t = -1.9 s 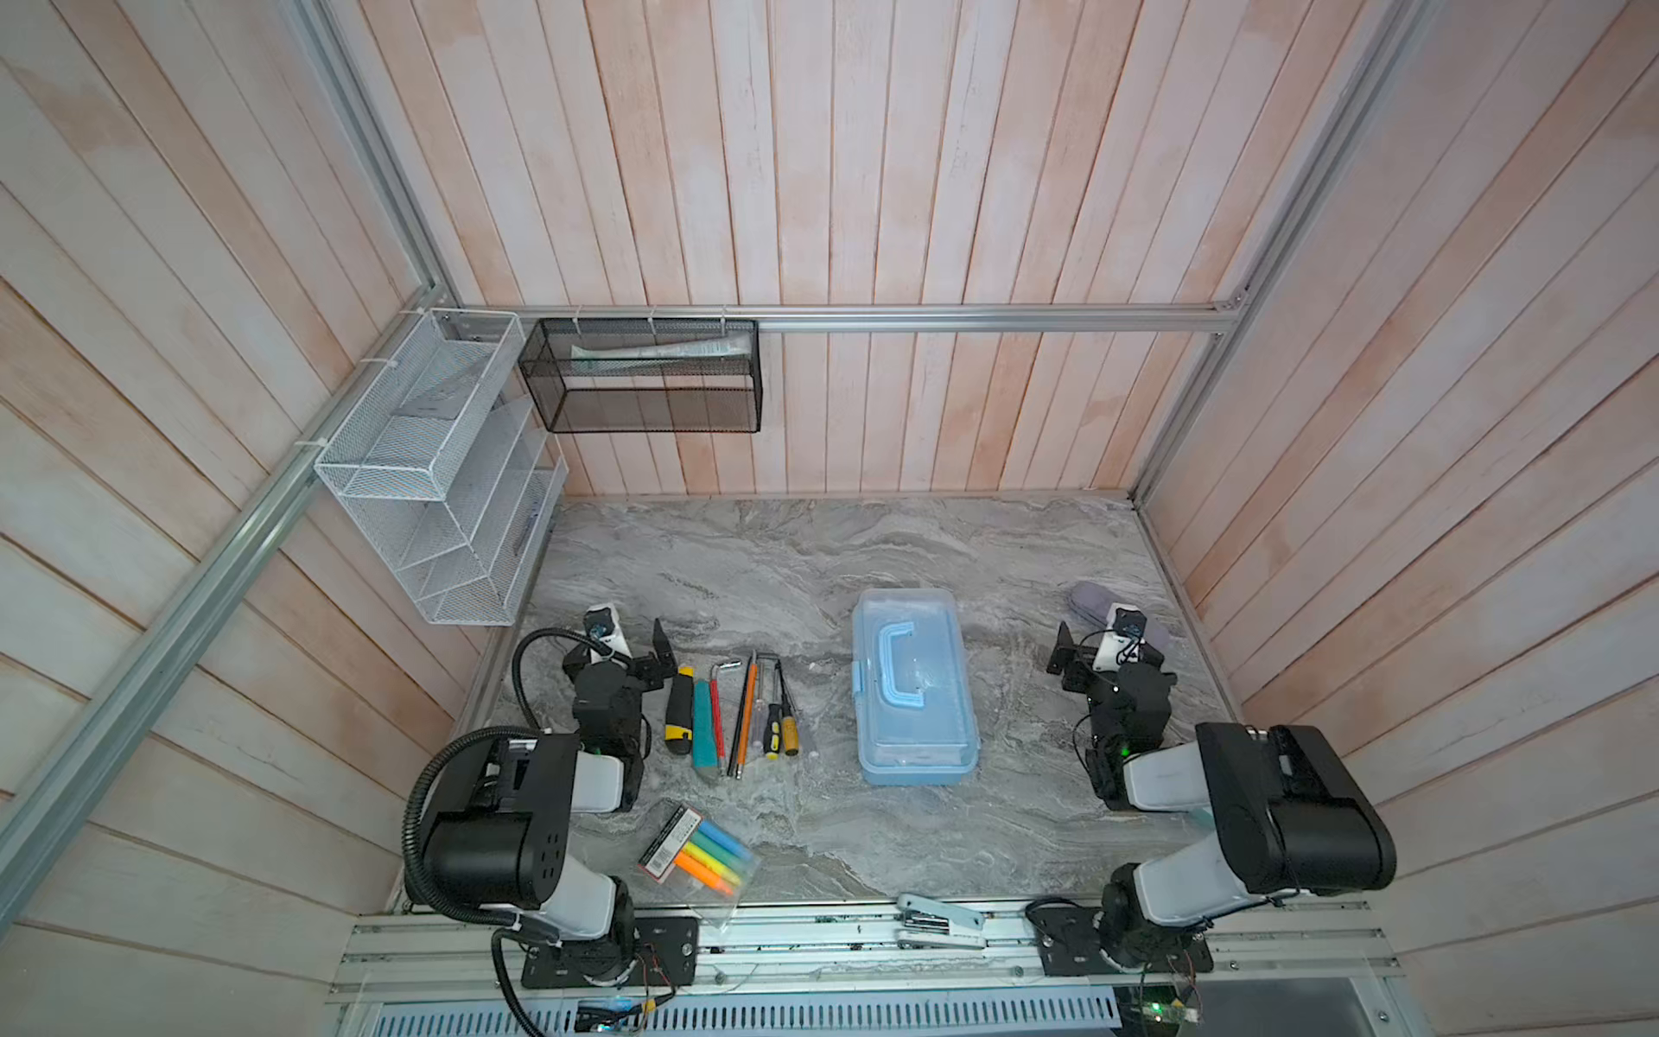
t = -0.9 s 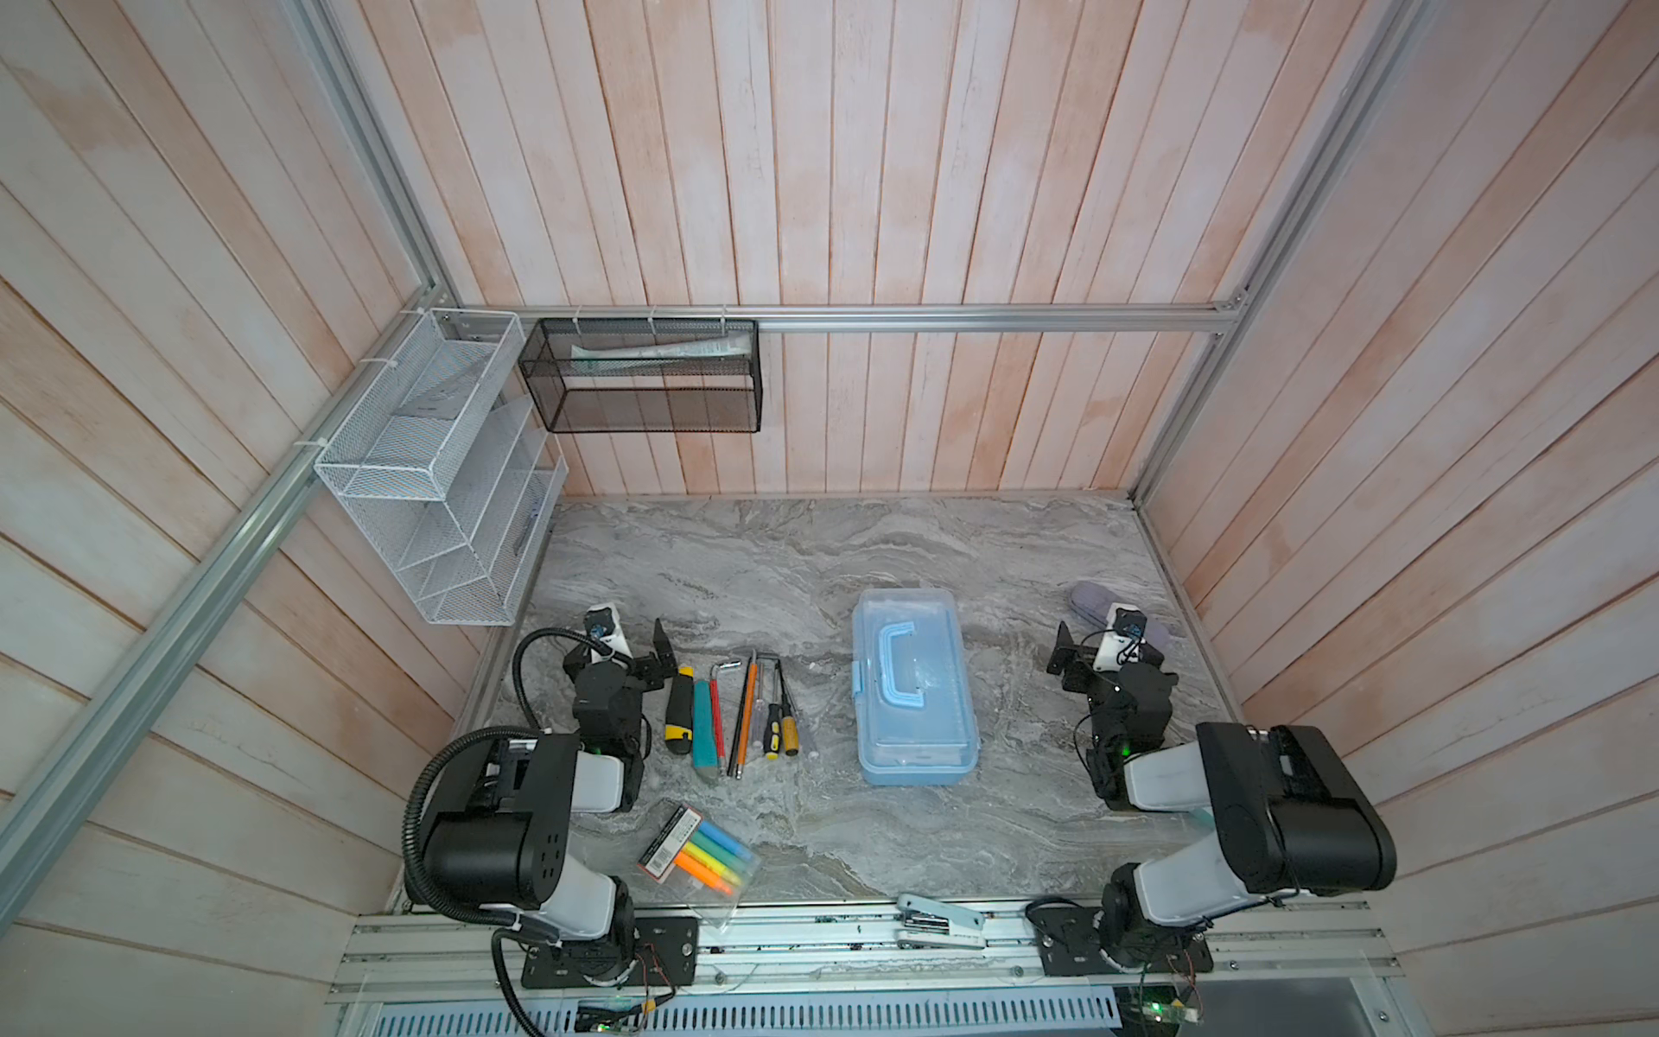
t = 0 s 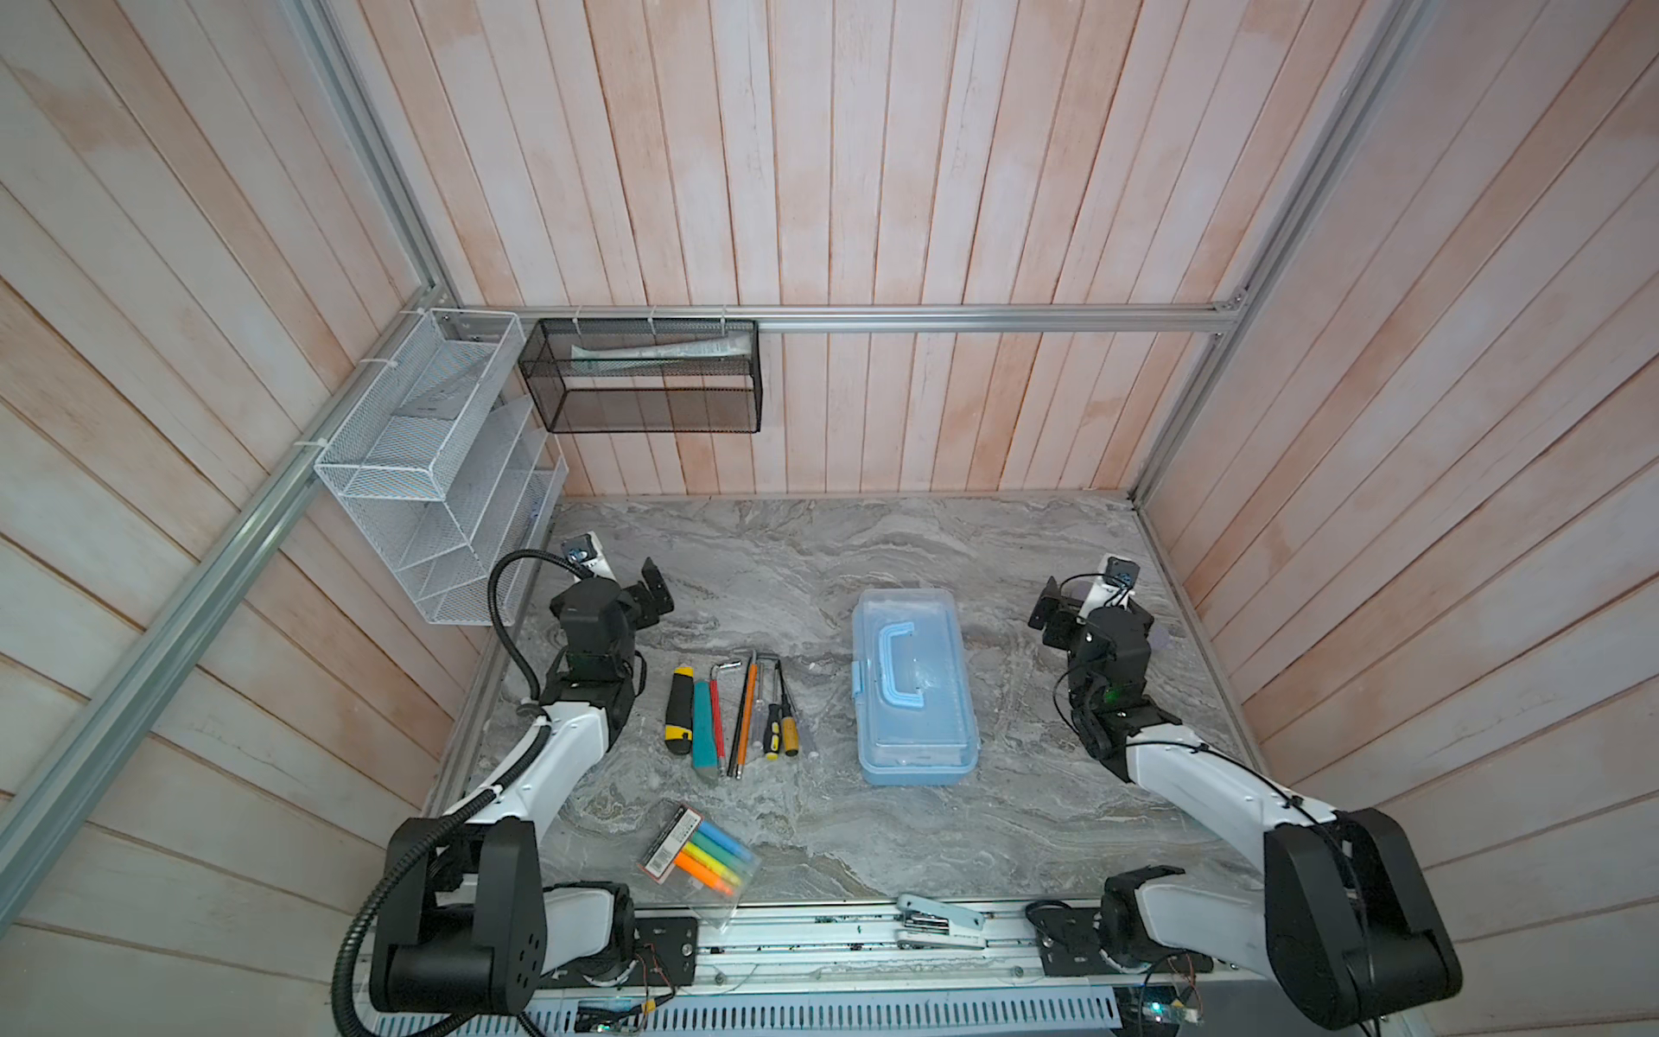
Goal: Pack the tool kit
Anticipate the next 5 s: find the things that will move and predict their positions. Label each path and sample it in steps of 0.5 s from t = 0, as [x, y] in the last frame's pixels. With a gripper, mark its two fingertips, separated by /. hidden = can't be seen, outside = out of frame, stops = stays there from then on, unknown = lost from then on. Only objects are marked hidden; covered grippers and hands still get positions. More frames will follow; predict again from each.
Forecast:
blue toolbox with clear lid: [915, 687] [915, 687] [915, 687] [915, 687] [915, 687] [915, 687] [915, 687] [910, 661] [888, 648] stops
robot's left gripper: [586, 583]/[650, 563] [692, 618]/[746, 608] [777, 654]/[819, 649] [799, 668]/[836, 662] [811, 671]/[847, 666] [826, 684]/[860, 679] [828, 675]/[863, 669] [811, 637]/[842, 628] [824, 644]/[848, 635] [836, 639]/[850, 629] [841, 637]/[844, 622]
robot's right gripper: [1052, 580]/[1119, 597] [968, 564]/[1026, 573] [890, 609]/[929, 610] [877, 648]/[906, 651] [873, 664]/[897, 669] [872, 662]/[891, 672] [871, 668]/[878, 674] [878, 639]/[881, 643] [875, 632]/[875, 635] [883, 627]/[883, 631] [888, 624]/[888, 628]

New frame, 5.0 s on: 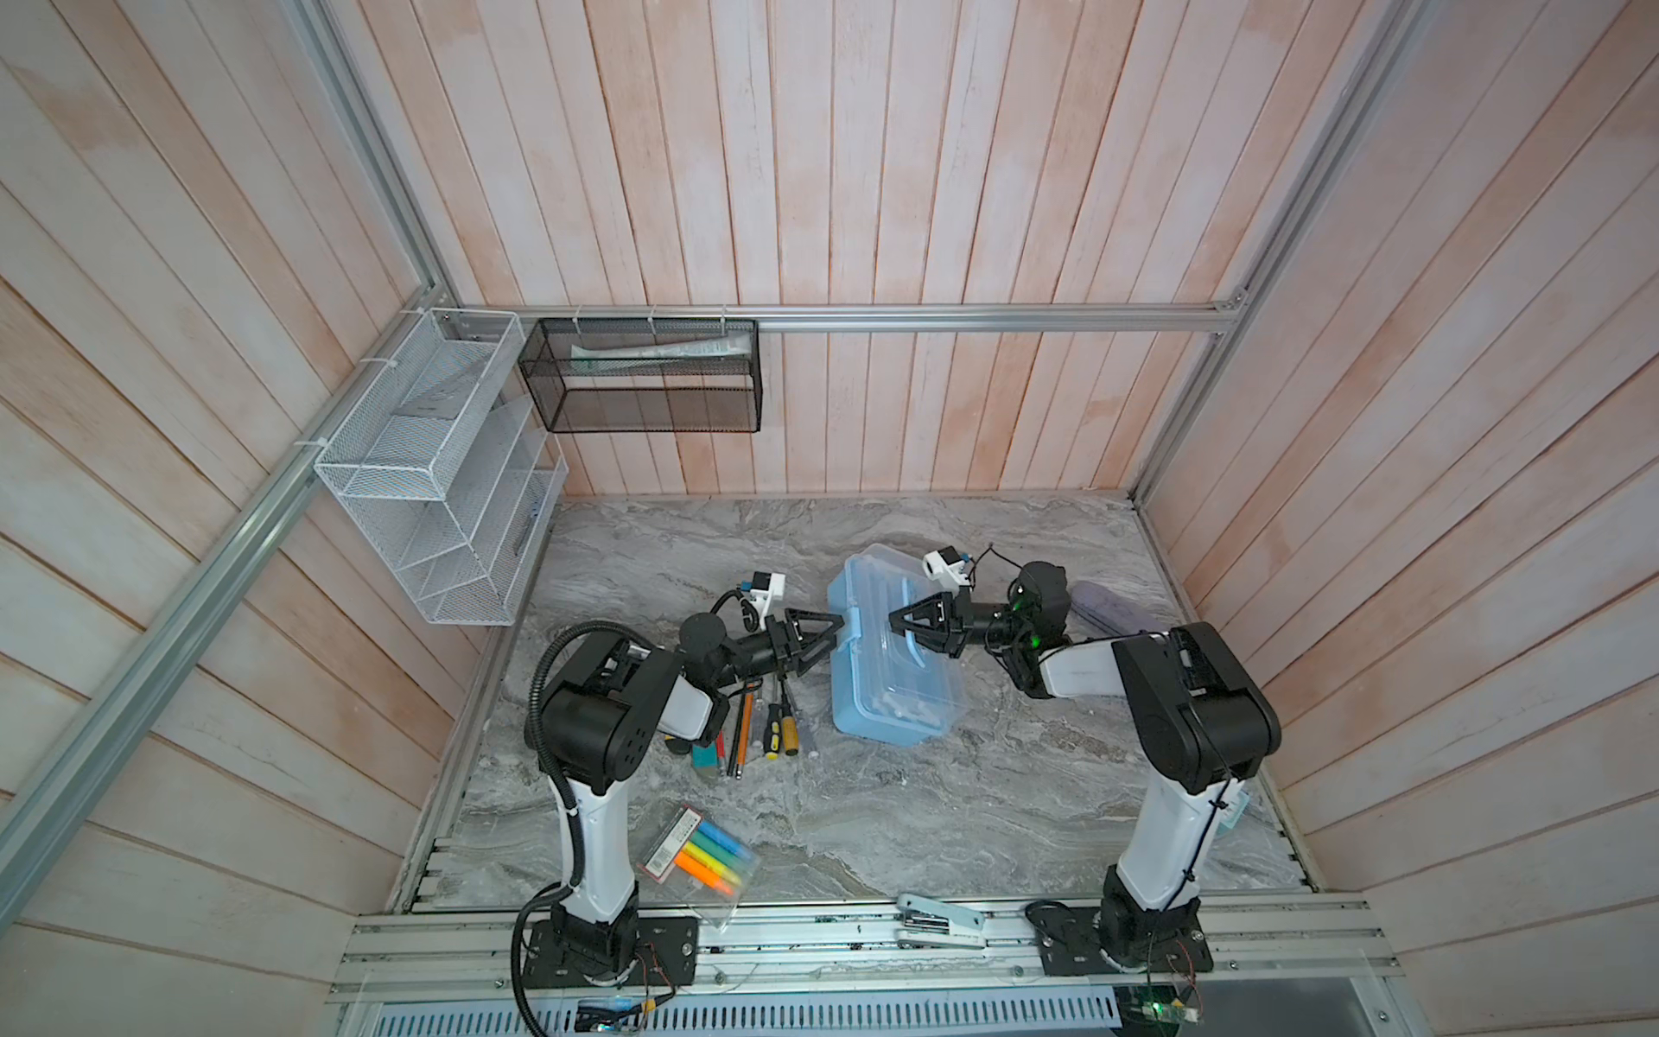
robot's left gripper: [841, 637]/[844, 622] [838, 641]/[840, 623] [830, 642]/[832, 627] [806, 612]/[822, 605] [811, 614]/[831, 605] [831, 613]/[852, 605] [852, 608]/[871, 599] [872, 606]/[889, 594] [879, 602]/[896, 590] [901, 591]/[918, 580] [936, 577]/[954, 568]
robot's right gripper: [888, 624]/[888, 628] [887, 627]/[886, 631] [879, 627]/[880, 631] [887, 608]/[890, 613] [882, 615]/[886, 618] [887, 617]/[888, 621] [887, 618]/[888, 622] [889, 617]/[891, 624] [900, 604]/[910, 613] [930, 606]/[948, 614] [1007, 599]/[1031, 616]

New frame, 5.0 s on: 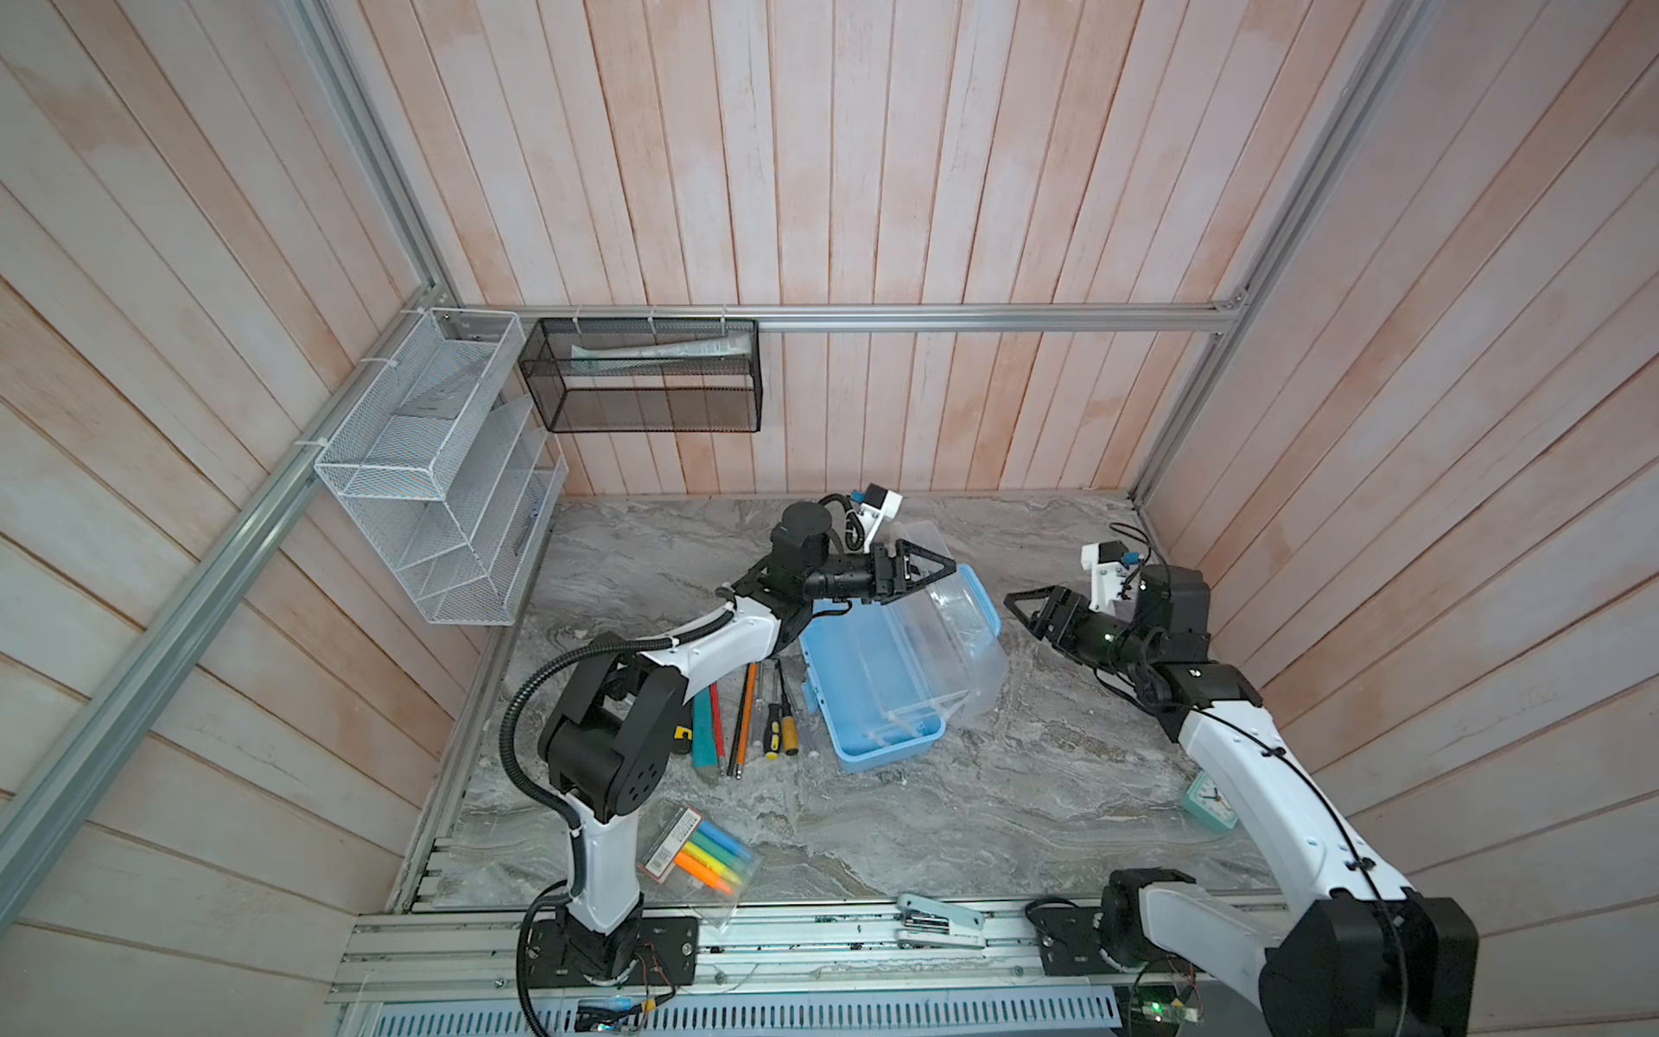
blue toolbox with clear lid: [900, 651] [915, 664] [926, 666] stops
robot's left gripper: [936, 577]/[954, 568] [975, 578]/[997, 570] [990, 573]/[1015, 566] [975, 578]/[1005, 574] [825, 572]/[879, 572] [695, 677]/[739, 668] [709, 698]/[729, 693] stops
robot's right gripper: [1007, 599]/[1031, 616] [1027, 610]/[1051, 629] [1043, 602]/[1065, 623] [1048, 602]/[1070, 622] [971, 594]/[1002, 599] [918, 623]/[950, 624] [906, 632]/[935, 631] [902, 632]/[931, 632] [899, 640]/[927, 639] stops

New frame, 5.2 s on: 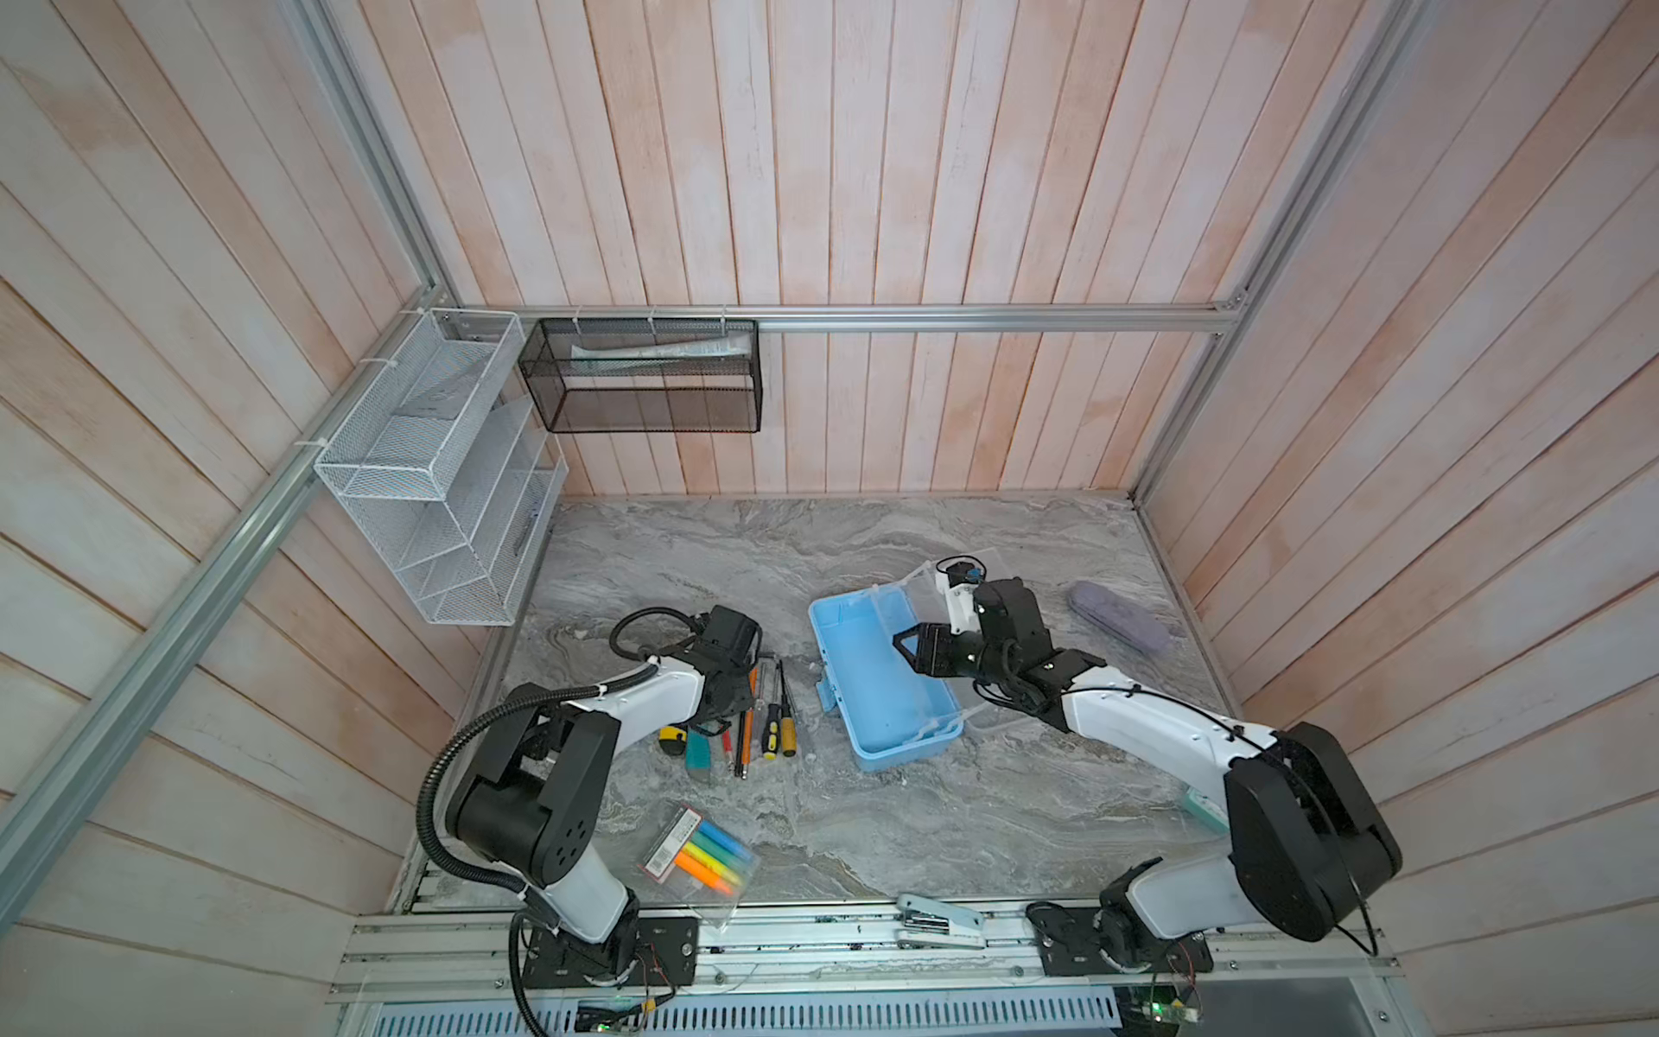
red hex key: [728, 708] [728, 708] [756, 676] [843, 666] [865, 673] [858, 666] stops
robot's left gripper: [717, 702]/[724, 700] [718, 700]/[723, 699] [746, 648]/[751, 646] [839, 652]/[844, 650] [862, 655]/[866, 653] [850, 650]/[854, 648] [851, 655]/[856, 653] [838, 627]/[842, 626] [840, 636]/[856, 633] [833, 613]/[854, 610] [761, 649]/[783, 646]
robot's right gripper: [895, 640]/[921, 641] [896, 636]/[922, 638] [903, 623]/[928, 625] [928, 605]/[953, 609] [951, 616]/[975, 621] [954, 616]/[978, 621] [953, 616]/[976, 622] [950, 619]/[973, 625] [943, 620]/[966, 626] [939, 593]/[963, 596] [909, 606]/[935, 604]

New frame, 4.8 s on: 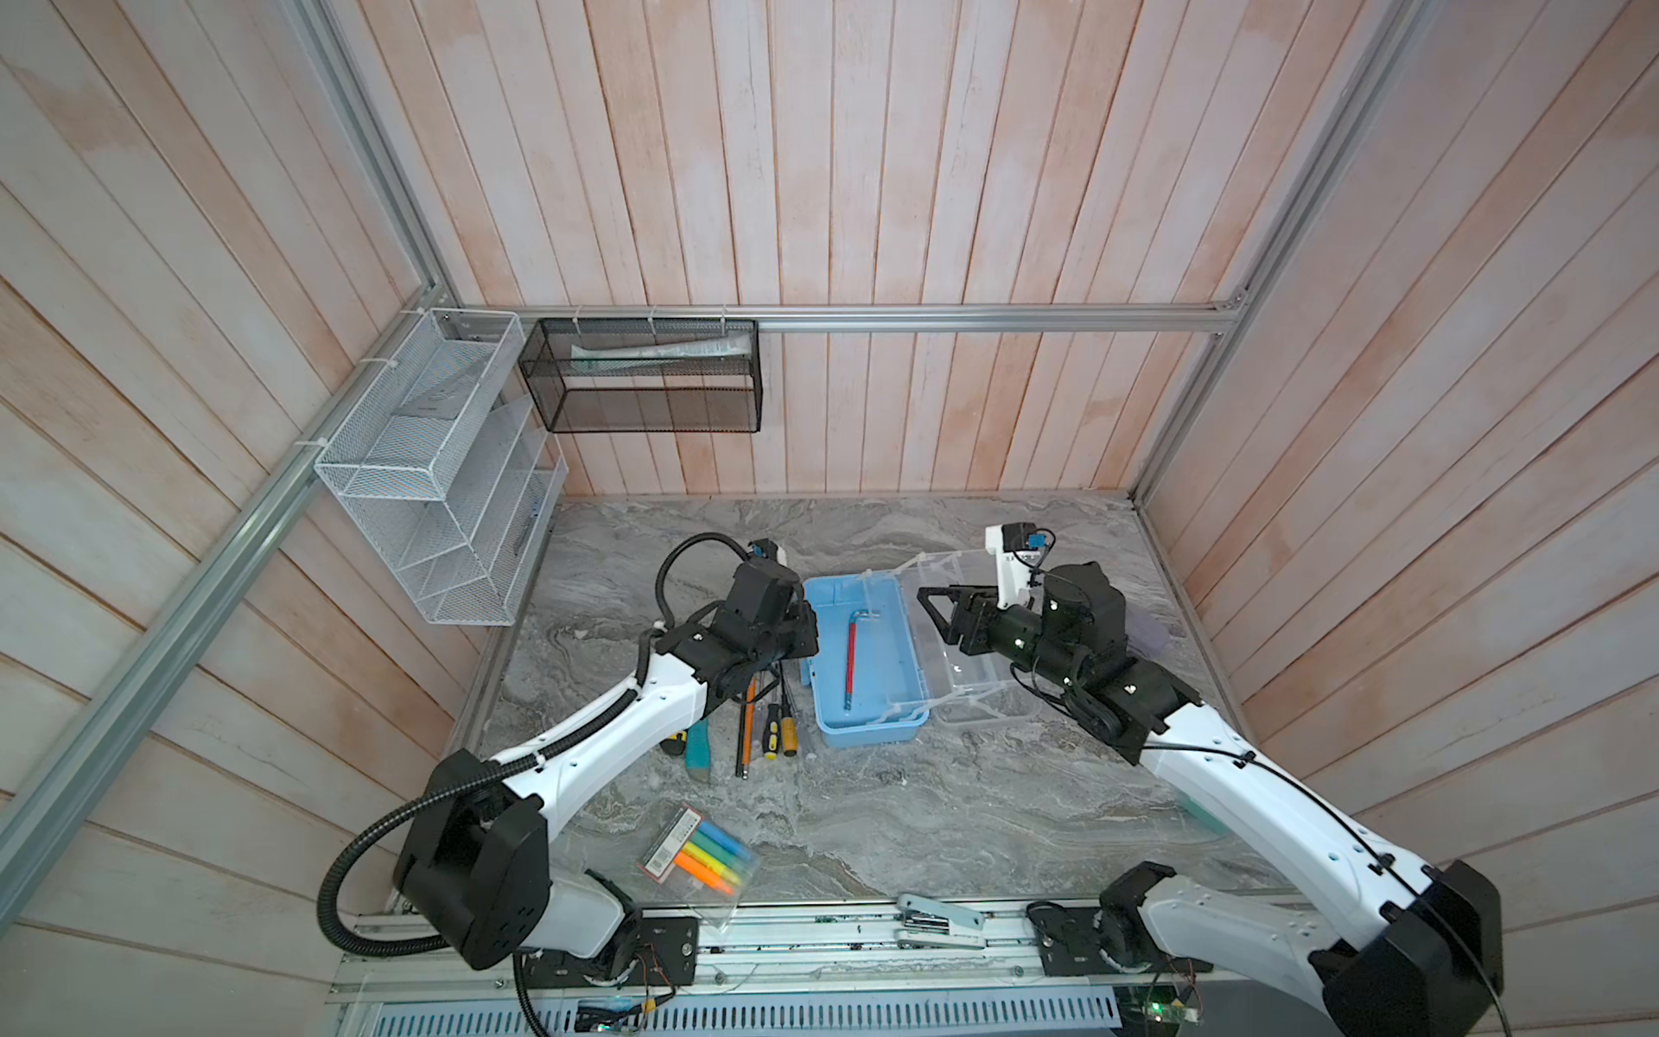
orange hex key: [749, 710] [749, 710] [749, 710] [749, 710] [749, 712] [752, 711] [754, 704] [797, 673] [844, 660] [855, 656] [840, 661]
robot's left gripper: [791, 622]/[814, 619] [747, 674]/[764, 672] [746, 682]/[762, 681] [744, 687]/[755, 686] [748, 686]/[759, 684] [749, 688]/[757, 687] [750, 686]/[754, 685] [788, 625]/[793, 625] [849, 623]/[853, 623] [855, 630]/[860, 629] [836, 635]/[840, 634]
robot's right gripper: [921, 592]/[947, 591] [897, 635]/[922, 634] [893, 640]/[918, 639] [886, 647]/[911, 646] [883, 643]/[907, 642] [885, 639]/[908, 639] [887, 636]/[909, 636] [897, 624]/[917, 626] [915, 610]/[936, 614] stops

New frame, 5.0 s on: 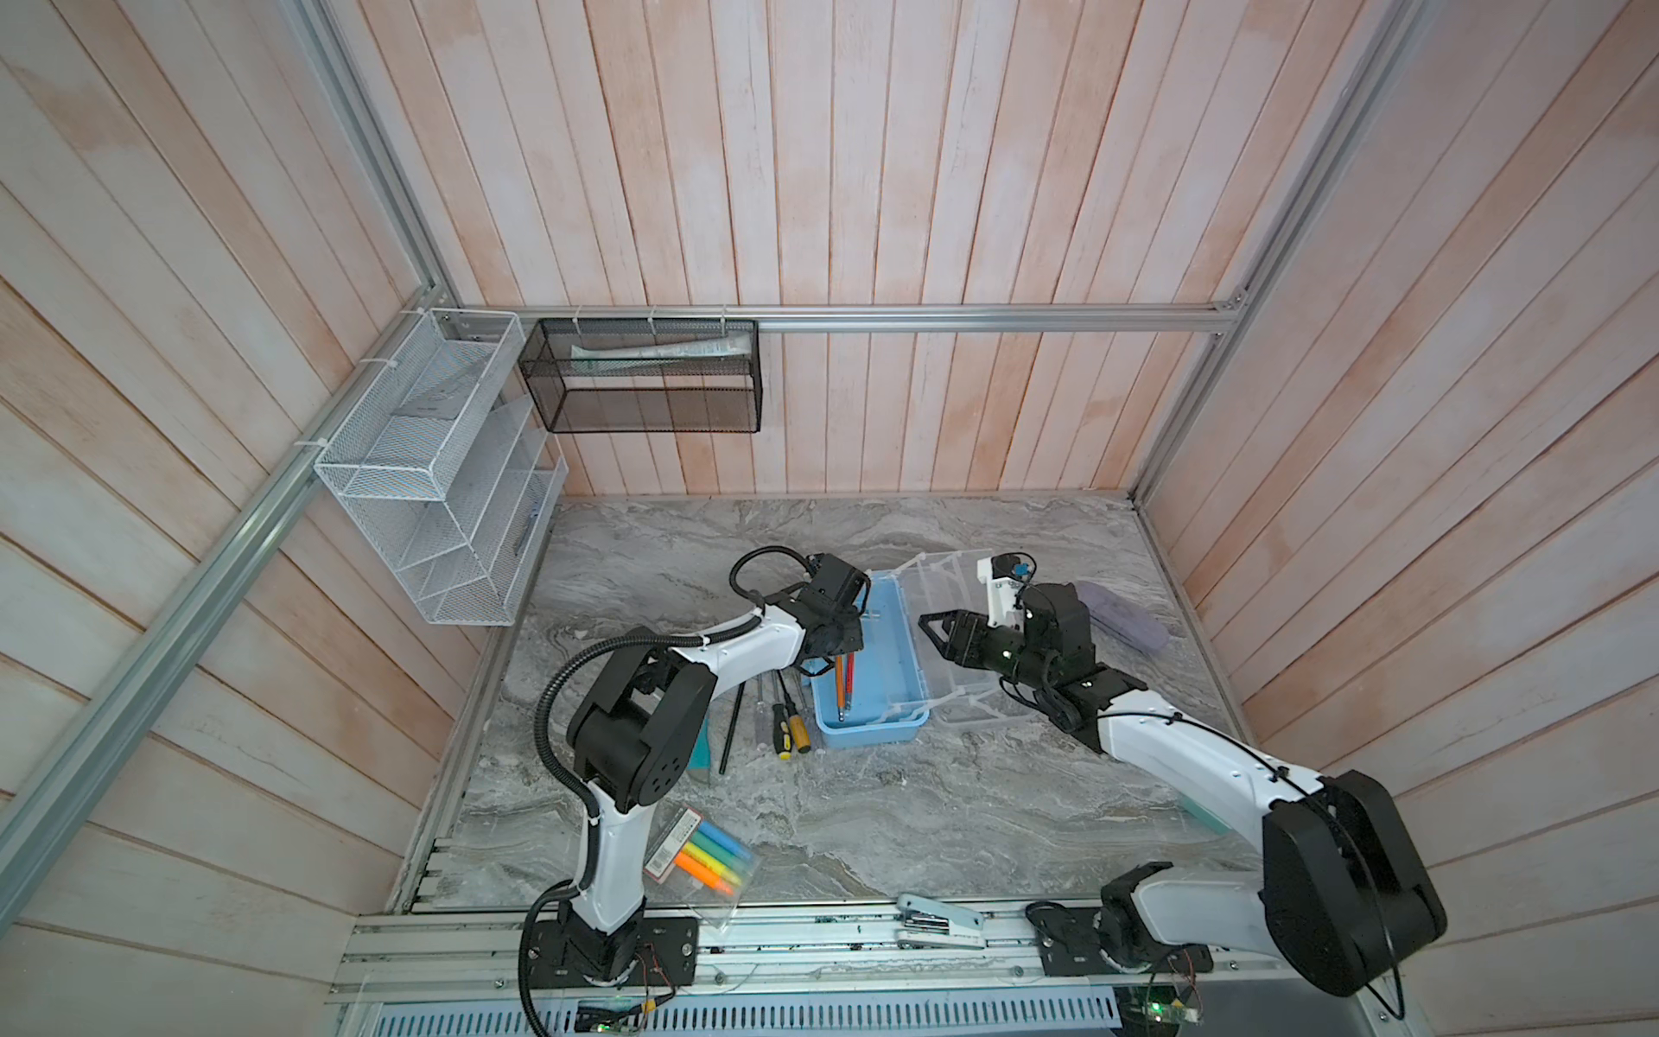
black hex key: [736, 710] [736, 710] [736, 710] [736, 710] [736, 710] [736, 710] [736, 710] [736, 709] [736, 708] [759, 694] [798, 671]
robot's left gripper: [836, 635]/[840, 634] [836, 632]/[852, 629] [818, 608]/[838, 607] [742, 658]/[767, 658] [729, 674]/[751, 673] [733, 688]/[750, 688] [732, 692]/[745, 692] [731, 691]/[740, 691] [735, 687]/[739, 686] [738, 656]/[742, 655] [786, 602]/[789, 602]

